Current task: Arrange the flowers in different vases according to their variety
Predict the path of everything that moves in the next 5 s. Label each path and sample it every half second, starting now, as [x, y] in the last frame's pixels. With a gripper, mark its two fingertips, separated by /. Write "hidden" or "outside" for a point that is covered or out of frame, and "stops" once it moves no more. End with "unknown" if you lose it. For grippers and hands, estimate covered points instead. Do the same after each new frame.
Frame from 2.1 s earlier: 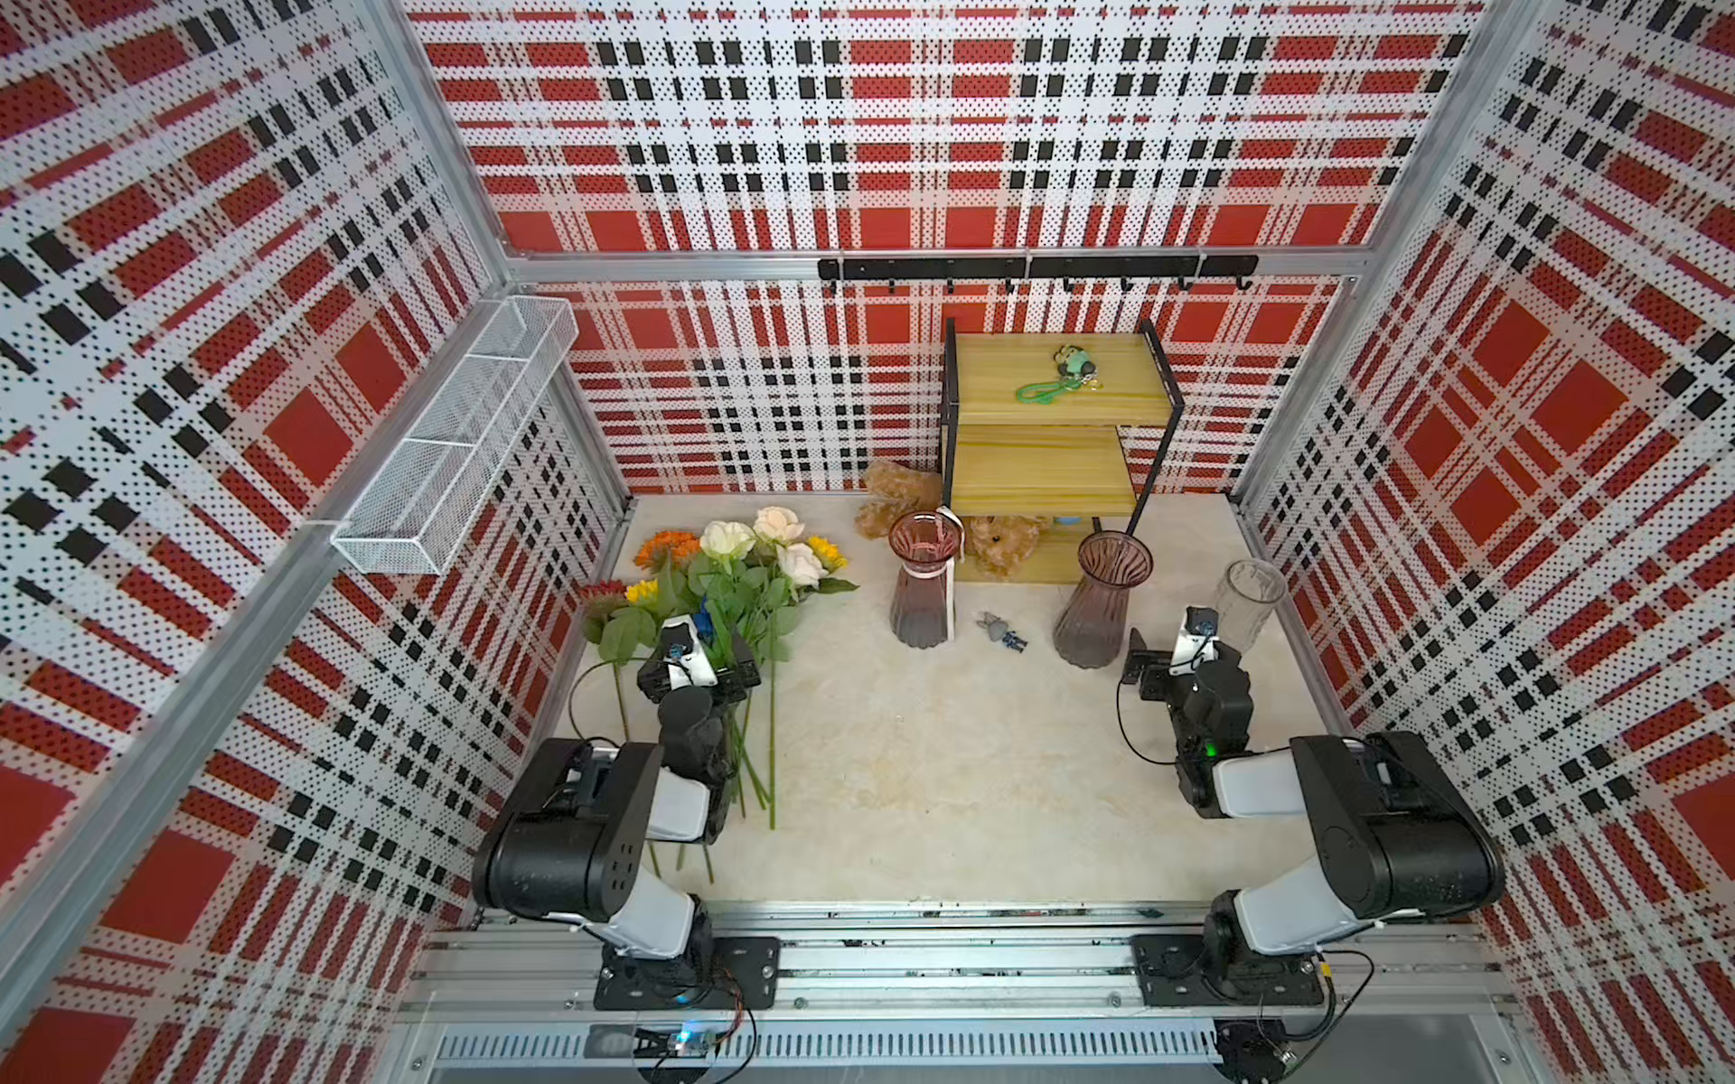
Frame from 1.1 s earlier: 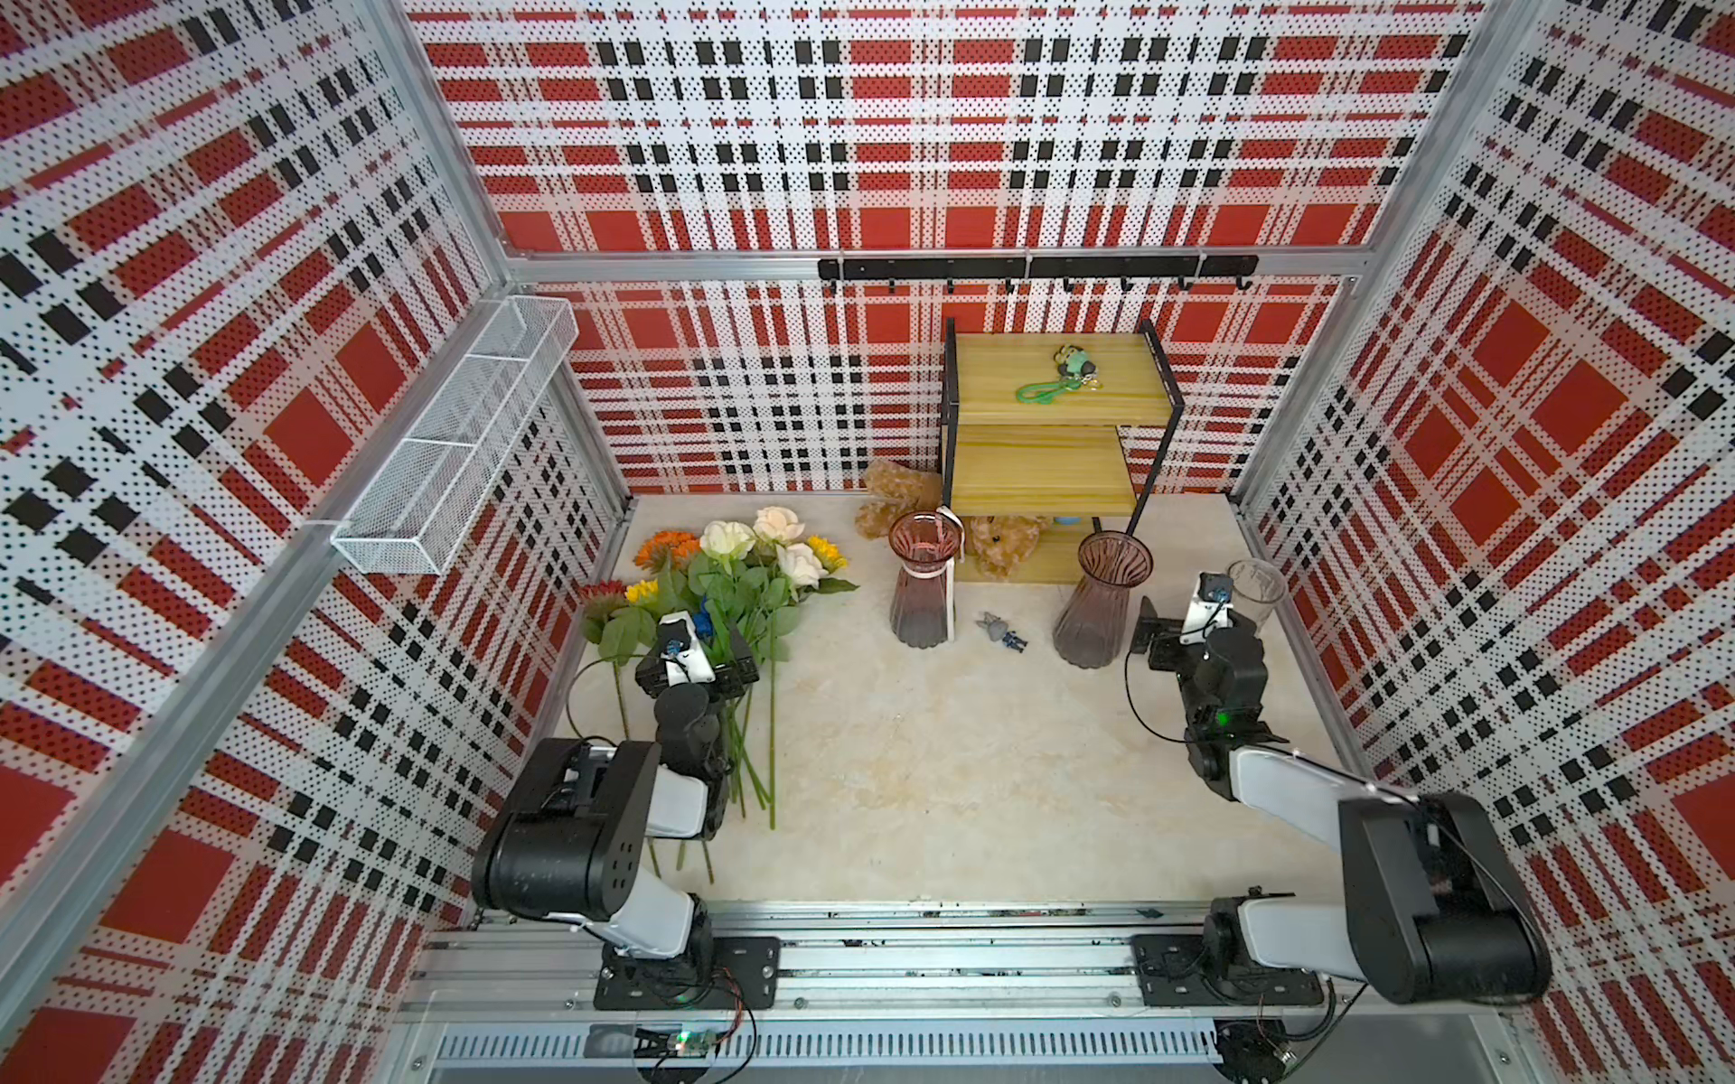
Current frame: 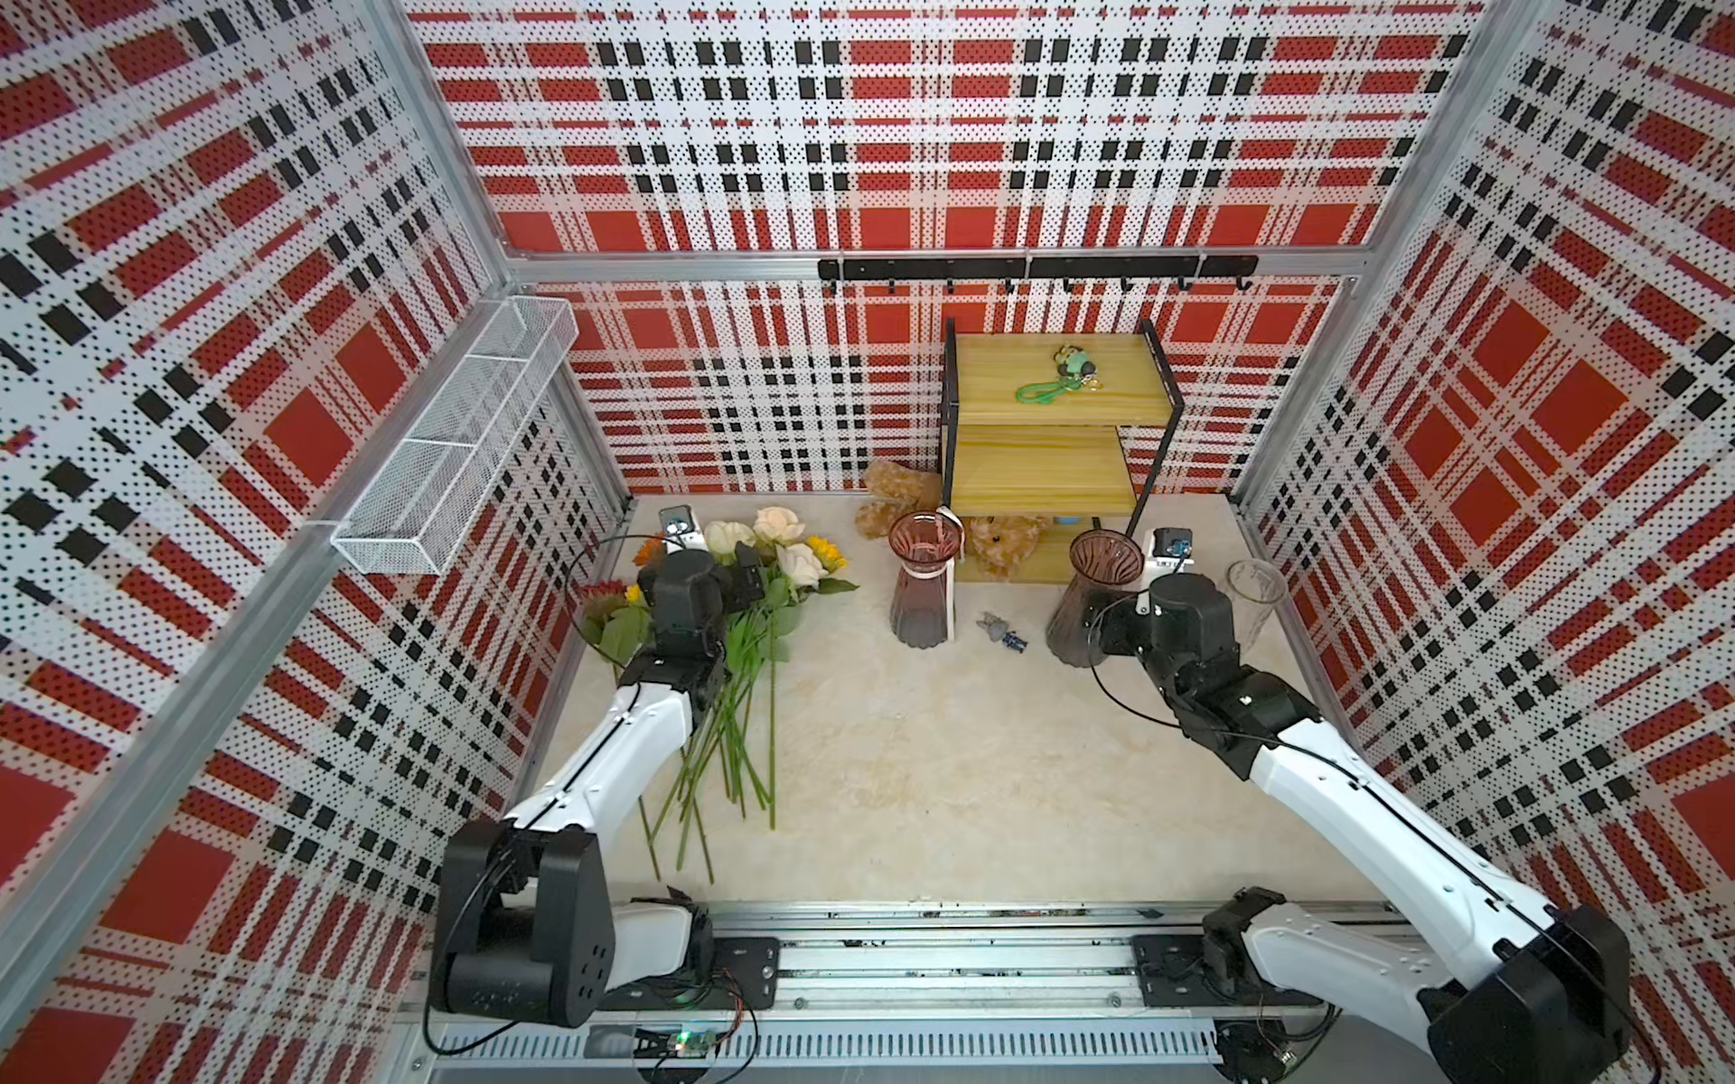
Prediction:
peach rose: [775, 650] [775, 650] [775, 650] [774, 605] [773, 560] [760, 462] [756, 359] [793, 340] [840, 370] [872, 404] [868, 424]
robot's left gripper: [672, 563]/[741, 549] [757, 671]/[794, 665] [763, 698]/[794, 692] [778, 687]/[781, 687] [773, 640]/[777, 640] [796, 522]/[800, 522] [815, 454]/[819, 453] [840, 400]/[844, 398] [889, 442]/[892, 441] [905, 462]/[908, 462] [901, 482]/[925, 479]

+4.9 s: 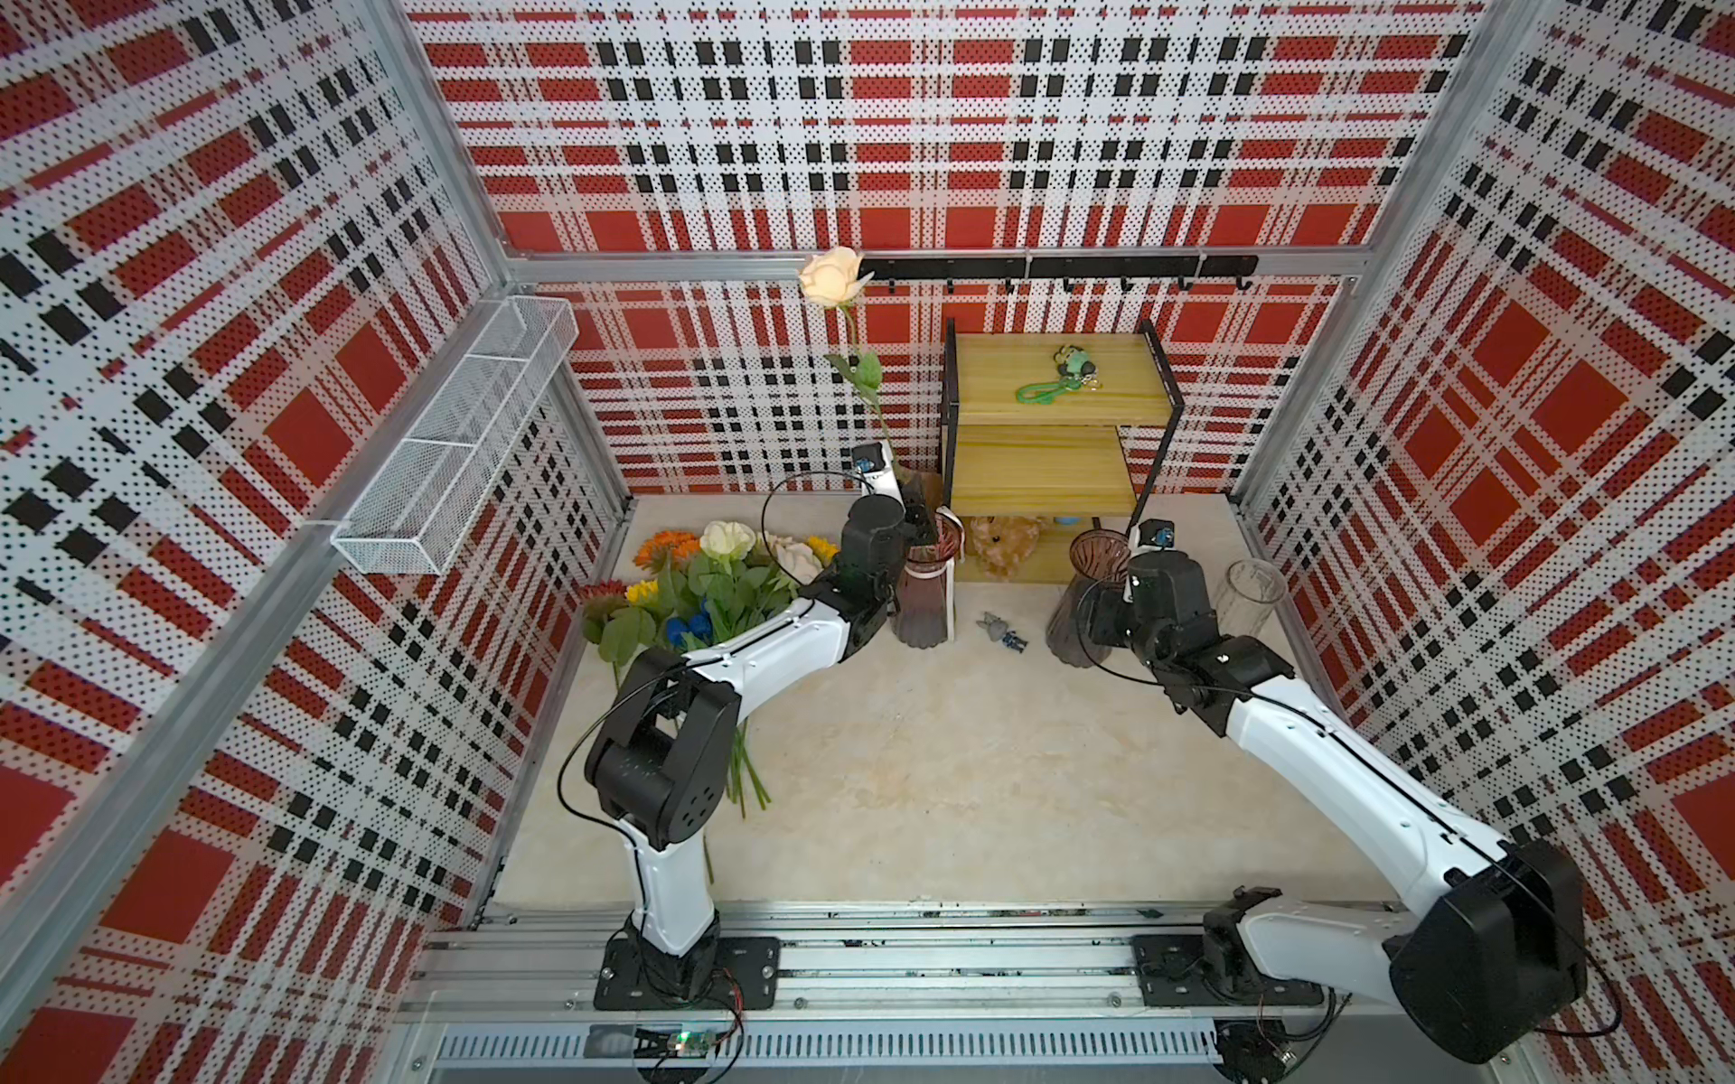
peach rose: [870, 423] [857, 428] [873, 469] stops
cream-white rose: [727, 653] [727, 653] [727, 653] [727, 653] [727, 653] [727, 653] [727, 653] [727, 653] [696, 660] [673, 635] [653, 603]
robot's left gripper: [902, 481]/[921, 479] [883, 488]/[944, 481] [872, 498]/[938, 493] [830, 502]/[901, 496] [660, 581]/[726, 560] [652, 654]/[699, 632] [679, 699]/[708, 685] [695, 710]/[719, 697] [708, 709]/[714, 706] [703, 673]/[706, 672] [680, 630]/[684, 629]
robot's right gripper: [1077, 590]/[1149, 599] [1082, 589]/[1154, 598] [1079, 591]/[1151, 599] [1050, 607]/[1121, 608] [977, 619]/[1046, 615] [855, 642]/[918, 634] [786, 661]/[844, 654] [777, 663]/[835, 656] [778, 665]/[836, 659] [776, 670]/[833, 664] [752, 672]/[793, 670]

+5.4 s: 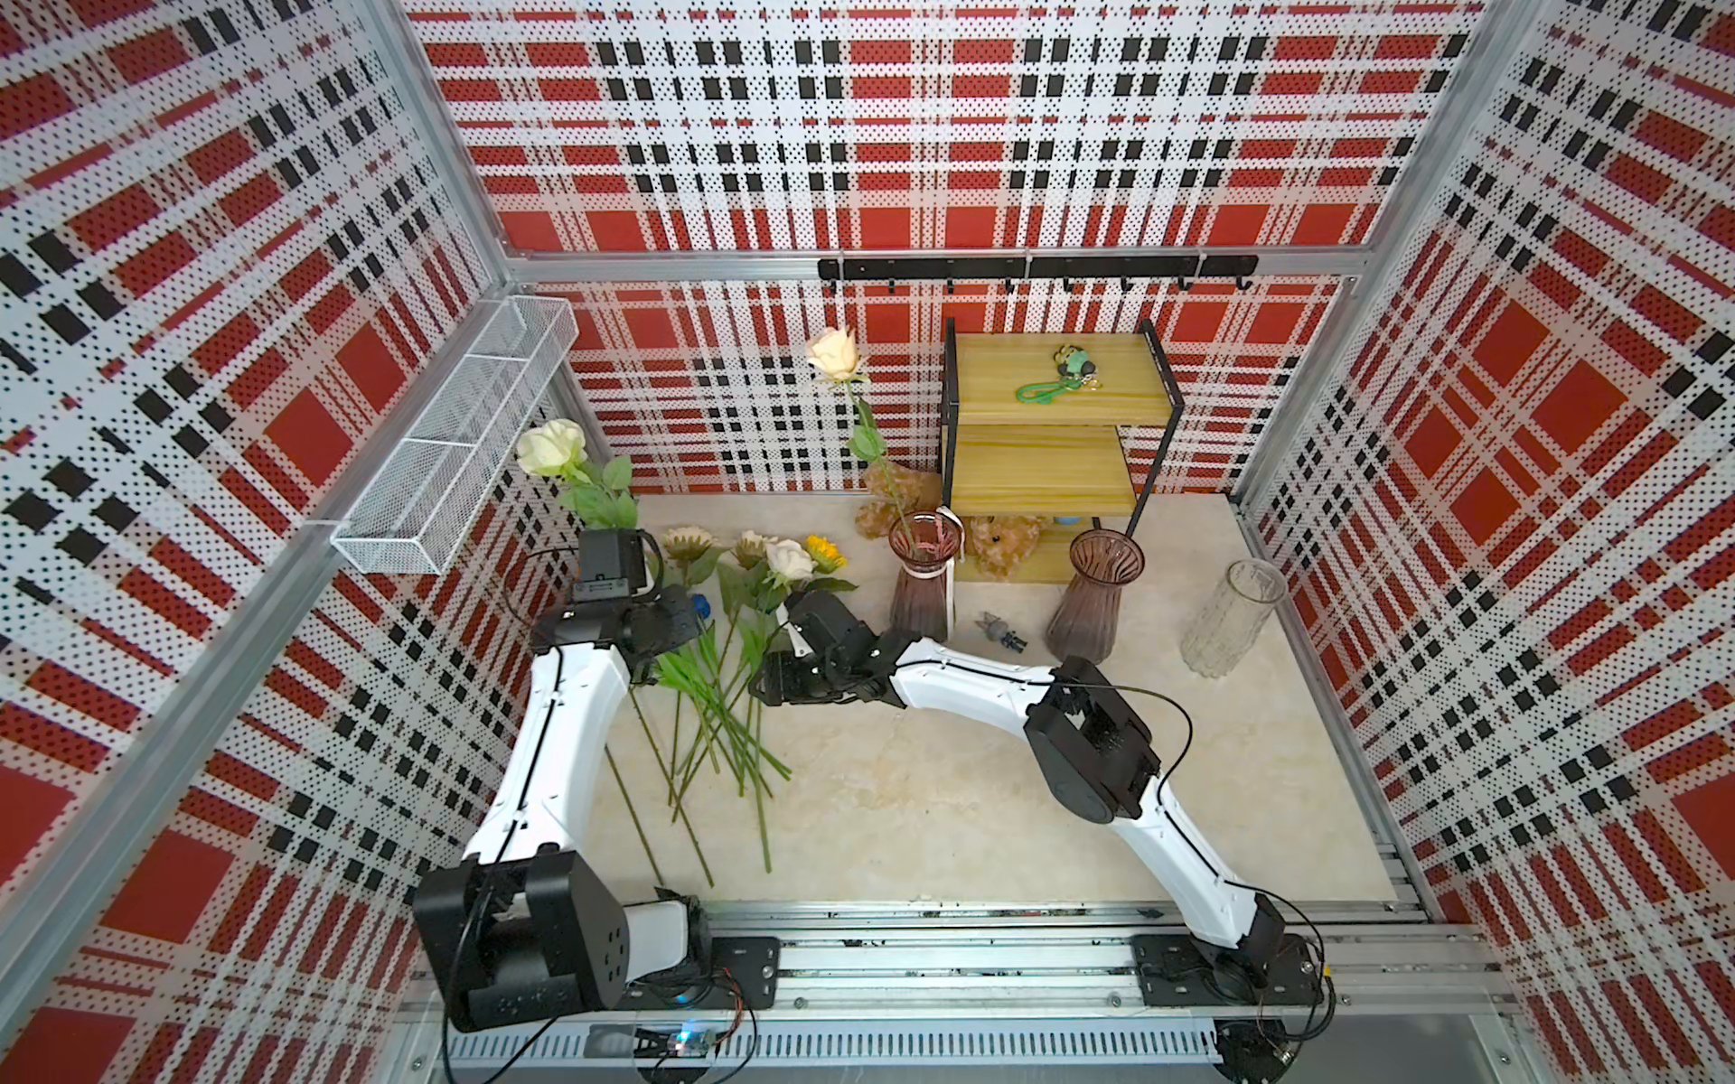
cream-white rose: [637, 577] [639, 572] [644, 576] [647, 571] [652, 563] [653, 557] [664, 549] [678, 539] [685, 537] [684, 532] [694, 401]
pale pink rose: [764, 688] [764, 688] [771, 691] [788, 680] [798, 658] [791, 597] [815, 485] [902, 378] [963, 325] [958, 371] [962, 443]
robot's left gripper: [672, 624]/[675, 623] [670, 623]/[673, 622] [681, 630]/[684, 629] [686, 625]/[689, 624] [690, 619]/[694, 618] [694, 612]/[698, 610] [705, 608]/[709, 607] [723, 598]/[727, 597] [732, 594]/[735, 593] [731, 591]/[735, 590] [758, 457]/[761, 456]
robot's right gripper: [748, 690]/[780, 689] [738, 694]/[767, 694] [754, 704]/[763, 705] [776, 704]/[782, 704] [786, 679]/[791, 679] [777, 645]/[783, 643] [794, 556]/[801, 553] [878, 436]/[886, 434] [933, 375]/[941, 374] [922, 416]/[929, 414] [915, 470]/[956, 465]

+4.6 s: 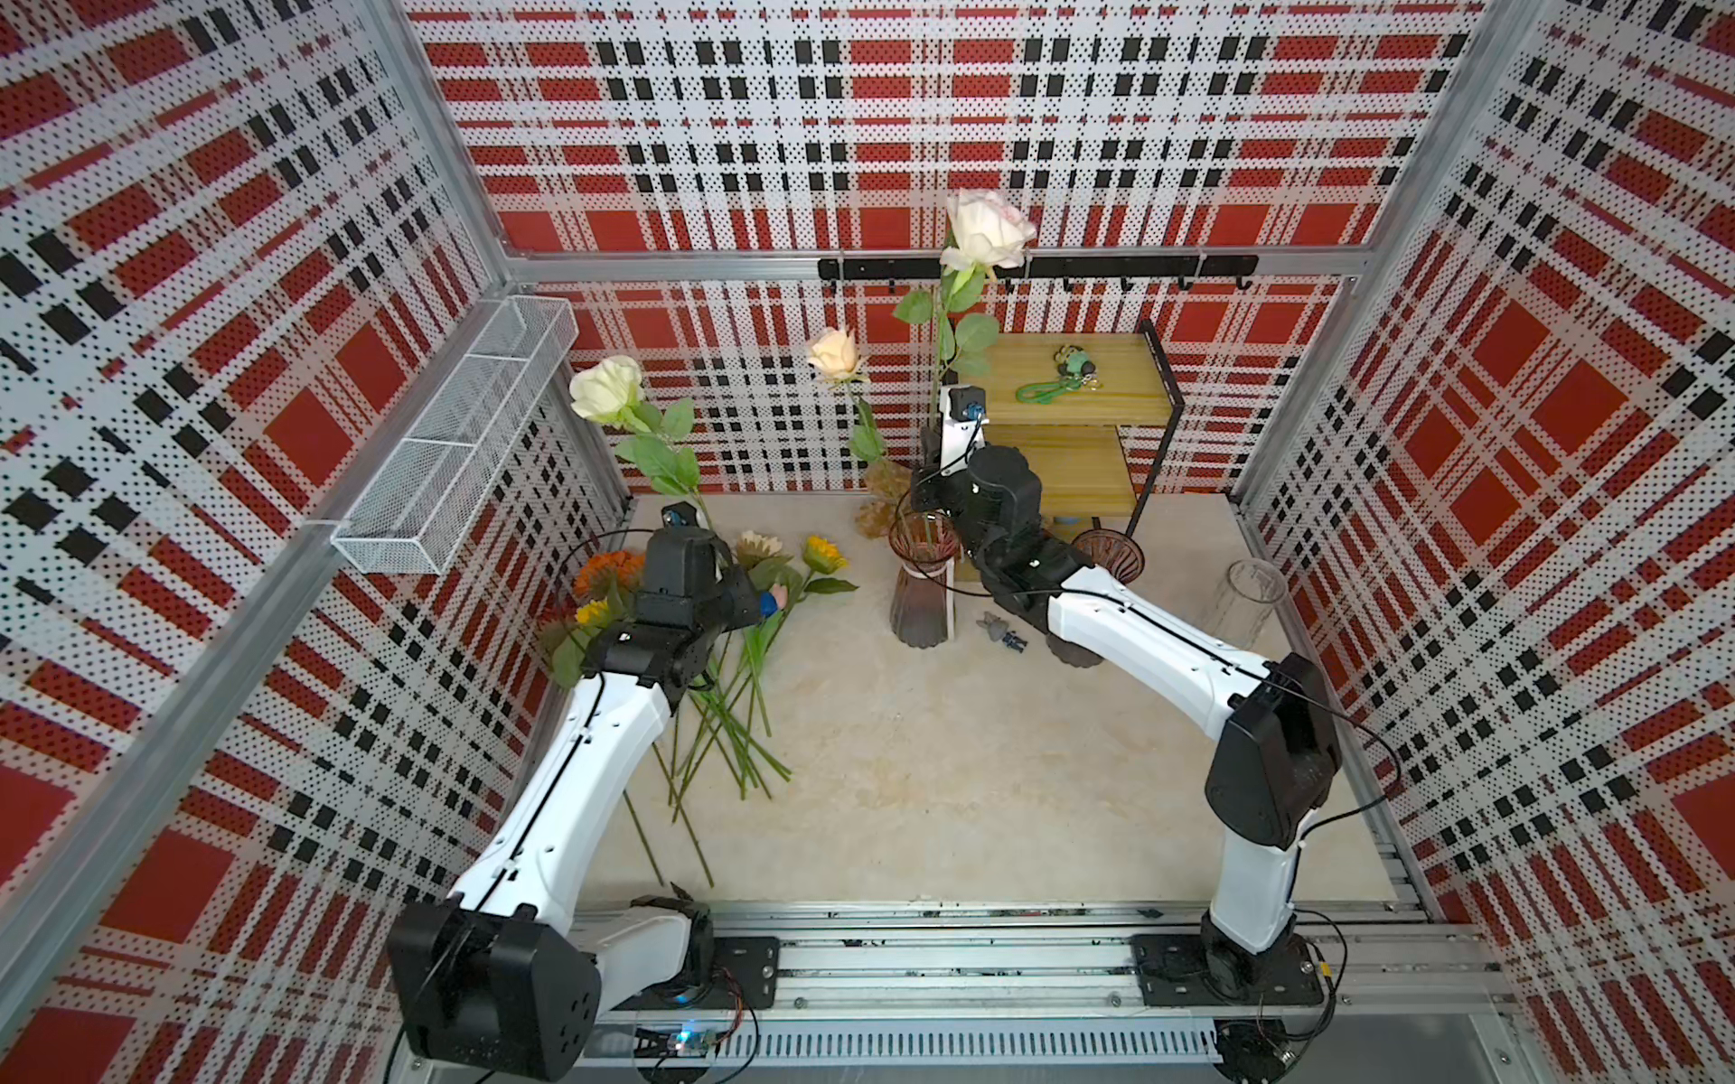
cream-white rose: [683, 531] [697, 369] [735, 331] [770, 347] [821, 385] [841, 453] [846, 488] stops
pale pink rose: [954, 385] [963, 457] [971, 472] stops
robot's left gripper: [731, 585]/[734, 584] [769, 438]/[773, 437] [819, 422]/[823, 421] [861, 417]/[865, 417] [891, 451]/[894, 451] [876, 473]/[920, 467] [832, 473]/[896, 465] [710, 556]/[777, 537] [621, 636]/[680, 602] [624, 679]/[675, 645] [633, 683]/[680, 651]
robot's right gripper: [922, 432]/[929, 431] [912, 470]/[964, 465] [966, 449]/[1037, 451] [1011, 474]/[1086, 478] [1025, 483]/[1101, 487] [1024, 490]/[1100, 493] [970, 538]/[1038, 531] [898, 597]/[959, 582] [786, 640]/[841, 622] [736, 681]/[778, 672] [743, 701]/[772, 701]

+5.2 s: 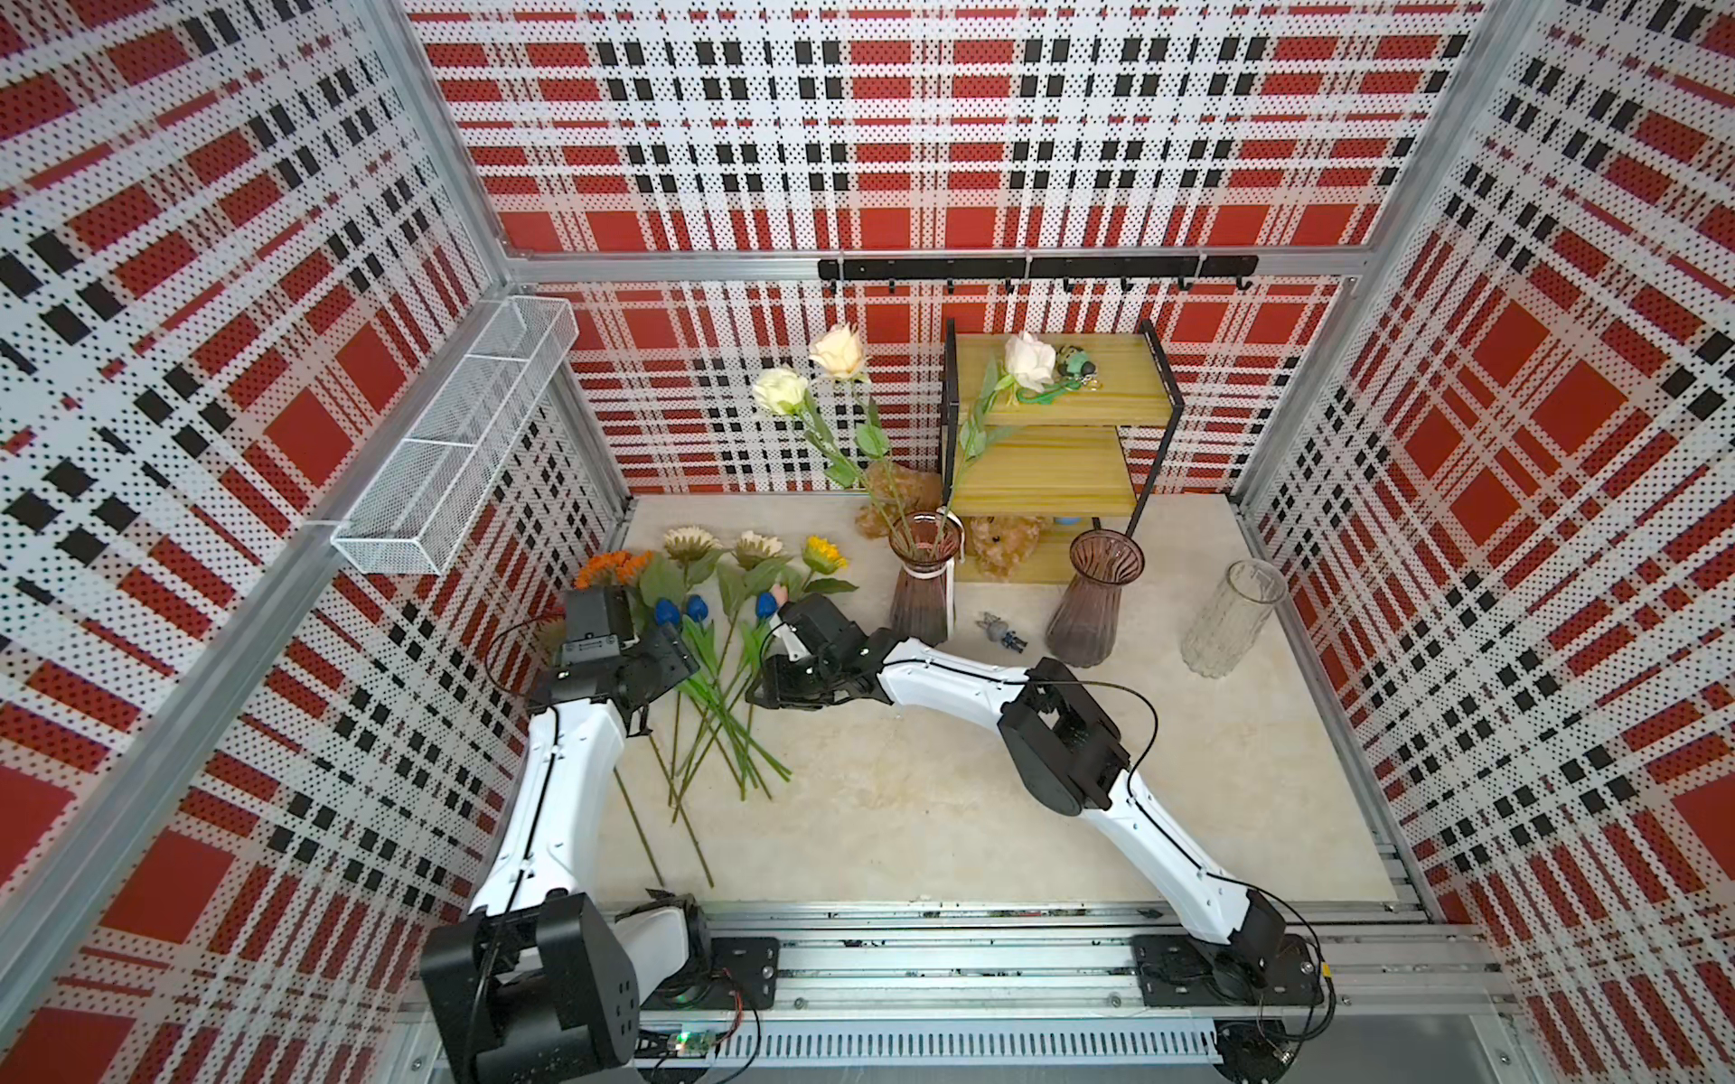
blue tulip: [754, 688] [754, 688] [751, 688] [782, 658] [809, 641] [830, 631] stops
robot's left gripper: [637, 685]/[683, 654] [649, 690]/[692, 660] [664, 699]/[702, 671] [686, 708]/[717, 685] [698, 723]/[727, 706] [700, 743]/[733, 722] [723, 752]/[748, 735] [724, 750]/[741, 738] [720, 736]/[729, 731] [718, 727]/[728, 722] [726, 722]/[738, 715]
robot's right gripper: [744, 699]/[769, 701] [737, 696]/[754, 698] [749, 703]/[753, 703] [768, 665]/[771, 665] [811, 672]/[815, 673] [826, 652]/[829, 652] stops

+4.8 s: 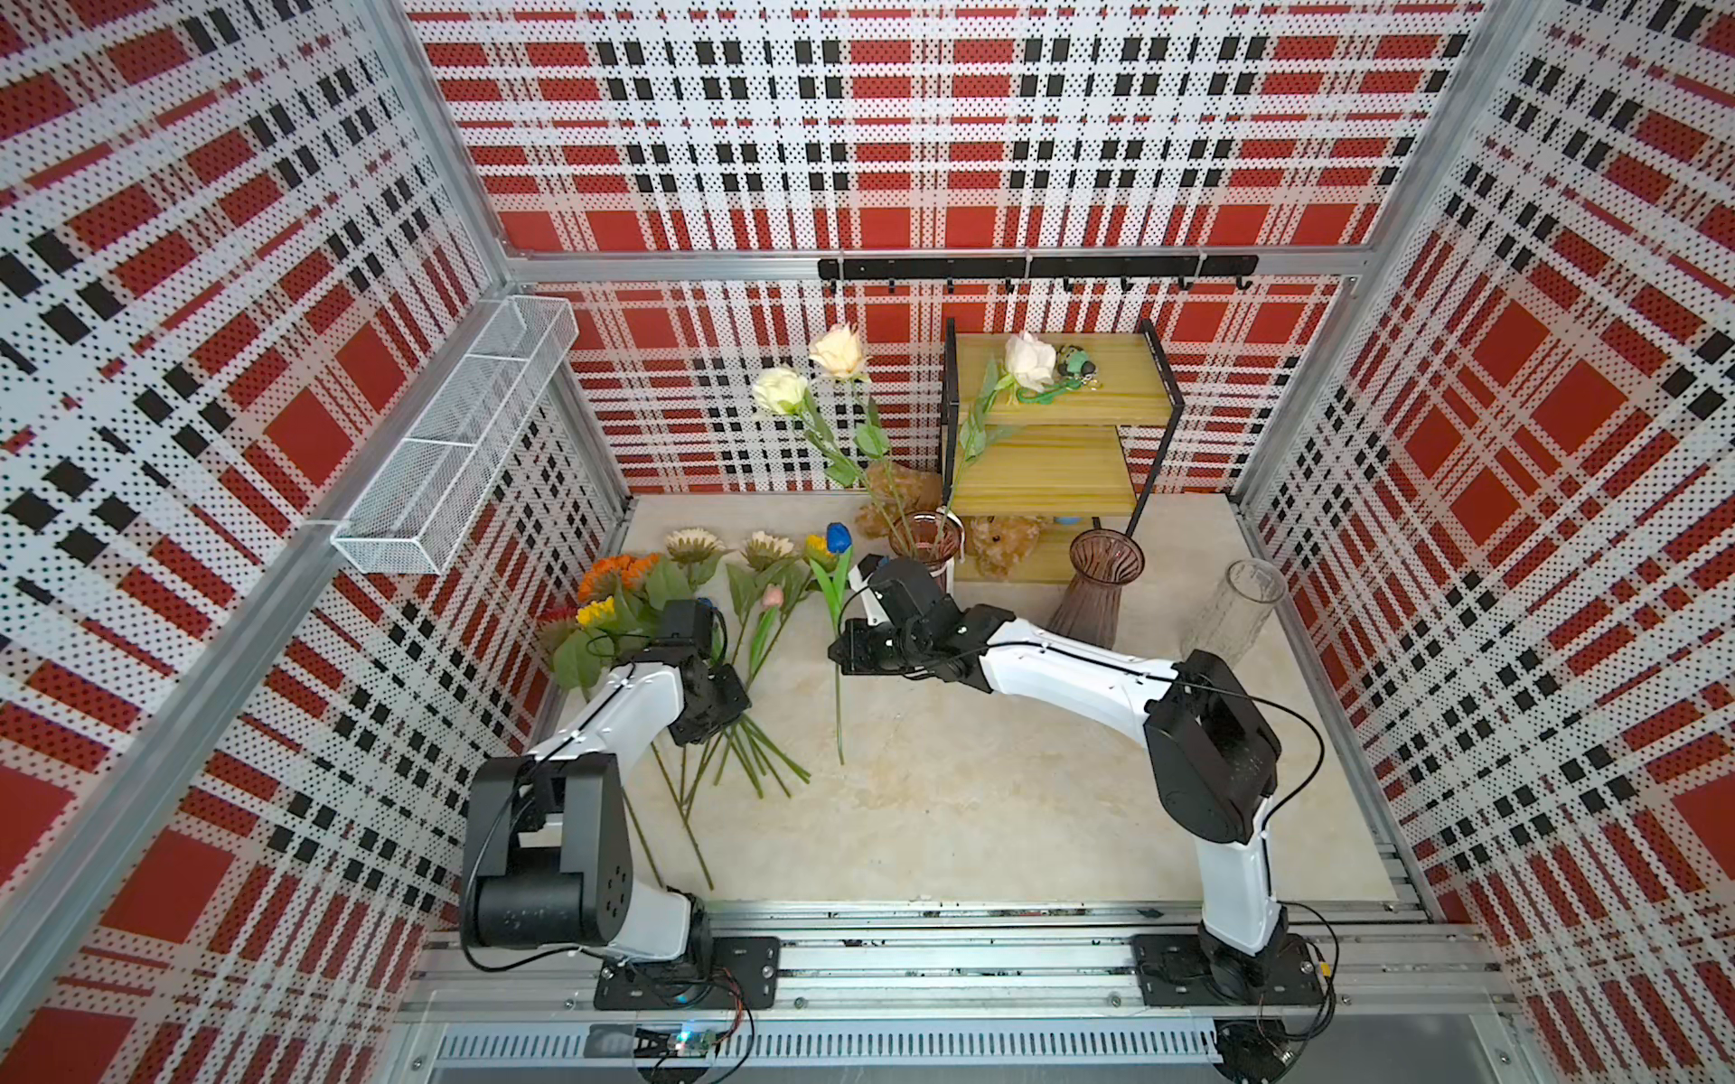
blue tulip: [835, 629] [835, 629] [837, 625] [857, 596] [952, 517] [1141, 458] [1194, 439] [1166, 457] [1125, 538] [1109, 556] [1109, 556]
blue tulip: [716, 696] [716, 696] [713, 689] [704, 647] [717, 590] [751, 531] [794, 469] [840, 430] [905, 388] [984, 382] [1044, 401]
robot's left gripper: [721, 723]/[734, 716] [732, 725]/[742, 719] [734, 723]/[737, 722] [720, 681]/[722, 680] [731, 642]/[733, 641] [767, 585]/[769, 584] [811, 526]/[814, 526] [859, 484]/[862, 484] [918, 446]/[920, 446] [995, 443]/[998, 443] [1057, 456]/[1060, 456]
robot's right gripper: [830, 653]/[834, 654] [832, 652]/[835, 652] [832, 652]/[836, 652] [841, 628]/[845, 628] [939, 546]/[944, 546] [1120, 497]/[1125, 498] [1178, 473]/[1184, 474] [1142, 487]/[1147, 488] [1118, 521]/[1148, 528] [1148, 501]/[1212, 524] [1219, 514]/[1298, 554]

